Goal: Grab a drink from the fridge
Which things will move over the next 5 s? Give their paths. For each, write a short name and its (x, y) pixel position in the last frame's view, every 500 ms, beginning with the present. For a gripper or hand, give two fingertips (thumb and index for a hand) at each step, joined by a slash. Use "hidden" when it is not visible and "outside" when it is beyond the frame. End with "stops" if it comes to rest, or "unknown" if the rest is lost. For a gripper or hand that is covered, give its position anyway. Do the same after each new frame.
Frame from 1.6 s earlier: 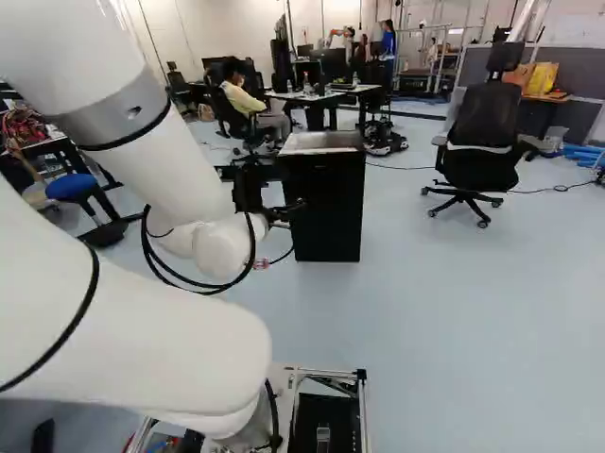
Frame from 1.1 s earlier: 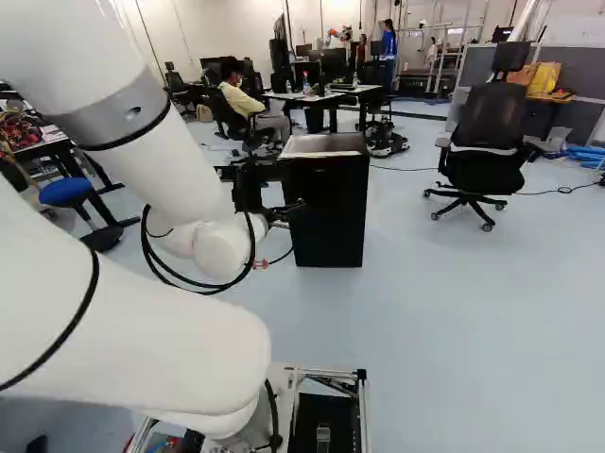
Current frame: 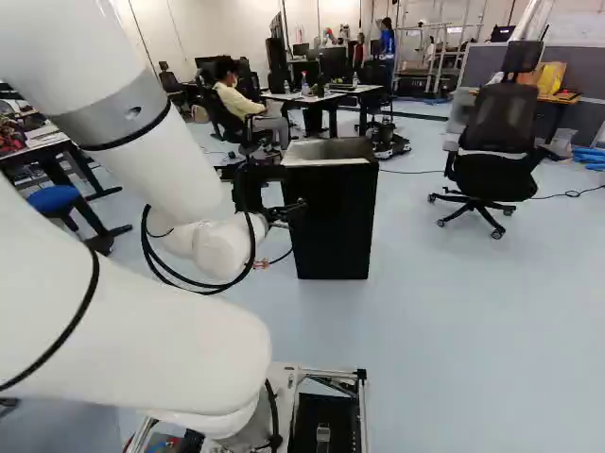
black mini fridge door: (331, 221) (333, 226) (336, 231) (339, 235) (340, 239) stops
black gripper with orange fingertips: (262, 199)/(305, 201) (262, 199)/(305, 201) (262, 199)/(305, 201) (262, 199)/(305, 201) (262, 199)/(305, 201) (261, 199)/(305, 201) (259, 198)/(302, 200) (255, 196)/(298, 200) (249, 193)/(291, 197) (244, 189)/(286, 195) (242, 188)/(283, 194)

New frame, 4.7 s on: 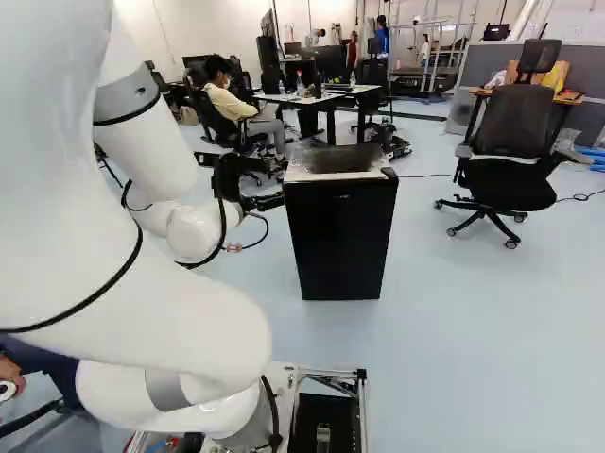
white game controller: (3, 394) (3, 390) (3, 390) (3, 390) (3, 390) (3, 390) (3, 390) (3, 390) (4, 386) (10, 370) (21, 343)
black gripper with orange fingertips: (243, 188)/(285, 193) (242, 188)/(282, 195) (243, 190)/(280, 198) (245, 192)/(279, 201) (249, 194)/(279, 205) (254, 194)/(280, 207) (259, 192)/(282, 207) (264, 189)/(284, 206) (268, 186)/(287, 204) (274, 186)/(292, 205) (279, 185)/(296, 205)
human hand on the left: outside outside outside outside outside outside outside outside outside (2, 375)/(20, 381) (15, 346)/(33, 358)
human hand on the right: (1, 386)/(18, 394) (1, 382)/(19, 390) (1, 382)/(18, 390) (1, 382)/(18, 390) (1, 382)/(18, 390) (1, 382)/(18, 390) (1, 382)/(18, 390) (1, 382)/(19, 391) (1, 379)/(21, 386) (3, 362)/(32, 362) (16, 329)/(43, 336)

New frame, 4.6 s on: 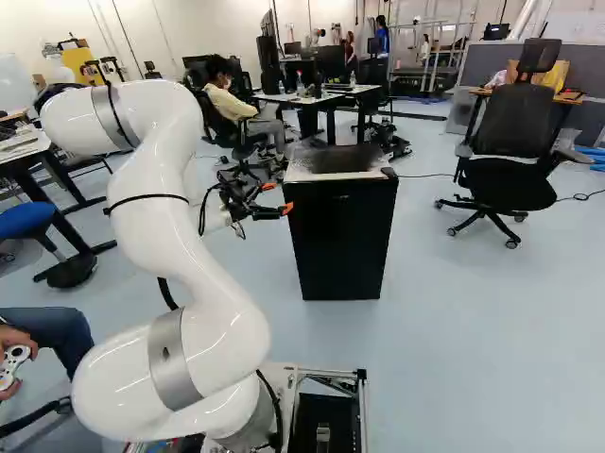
white game controller: (11, 366) (24, 337) stops
black gripper with orange fingertips: (275, 186)/(293, 205) (280, 185)/(297, 205) (281, 186)/(297, 204) (282, 186)/(298, 203) (283, 187)/(299, 202) (285, 188)/(302, 203) (285, 190)/(303, 205) (287, 192)/(306, 208) (288, 195)/(308, 210) (290, 199)/(311, 215) (293, 204)/(315, 220)
human hand on the left: (2, 375)/(20, 381) (18, 339)/(37, 352) stops
human hand on the right: (3, 359)/(34, 358) (19, 322)/(45, 330) (18, 324)/(45, 329) (18, 327)/(45, 328) stops

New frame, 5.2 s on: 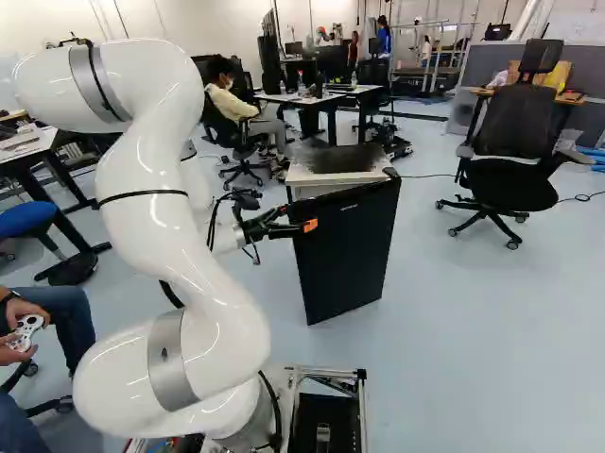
black mini fridge door: (344, 250) (348, 257) (353, 262) (357, 266) (360, 268) (360, 268) (363, 270) (371, 272) (381, 275) (395, 274) (410, 274)
black gripper with orange fingertips: (294, 207)/(318, 223) (300, 220)/(323, 235) (310, 236)/(331, 250) (318, 245)/(336, 260) (324, 246)/(339, 261) (332, 245)/(342, 265) (345, 241)/(352, 268) (368, 240)/(368, 272) (389, 243)/(384, 278) (413, 243)/(401, 279) (436, 243)/(419, 280)

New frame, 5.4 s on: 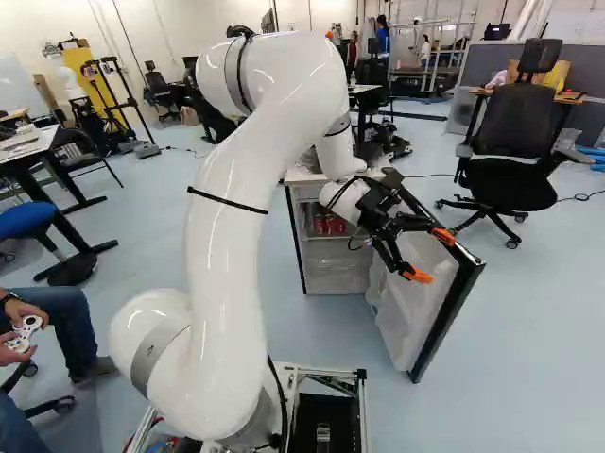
white game controller: (26, 334) (26, 334) (26, 334) (26, 334) (24, 335) (17, 348) (8, 365) (2, 379) (1, 394) stops
black gripper with orange fingertips: (455, 243)/(433, 280) (452, 242)/(436, 280) (440, 233)/(441, 270) (419, 223)/(437, 255) (391, 216)/(418, 240) (368, 208)/(399, 225) (351, 200)/(386, 211) (337, 197)/(376, 203) (327, 198)/(367, 205) (322, 207)/(364, 215) (320, 218)/(362, 224)
human hand on the left: (18, 334)/(37, 348) (17, 333)/(37, 348) (18, 331)/(37, 348) (19, 330)/(36, 348) (18, 331)/(35, 349) (8, 349)/(27, 363) outside outside outside outside outside
human hand on the right: (20, 326)/(44, 327) (19, 326)/(44, 327) (18, 326)/(44, 327) (18, 325)/(44, 327) (17, 326)/(44, 329) (9, 342)/(38, 342) (2, 357)/(26, 361) (0, 370)/(17, 379) (0, 385)/(12, 396) stops

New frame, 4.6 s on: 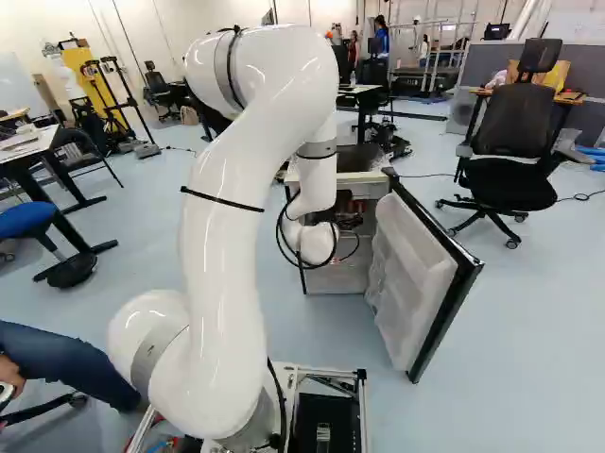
black gripper with orange fingertips: (321, 210)/(364, 217) (320, 220)/(361, 226) (317, 225)/(358, 229) (316, 231)/(357, 235) (316, 234)/(356, 238) (316, 234)/(356, 238) (317, 232)/(356, 236) (317, 231)/(356, 234) (322, 230)/(352, 233) (327, 230)/(347, 232) (328, 230)/(345, 232)

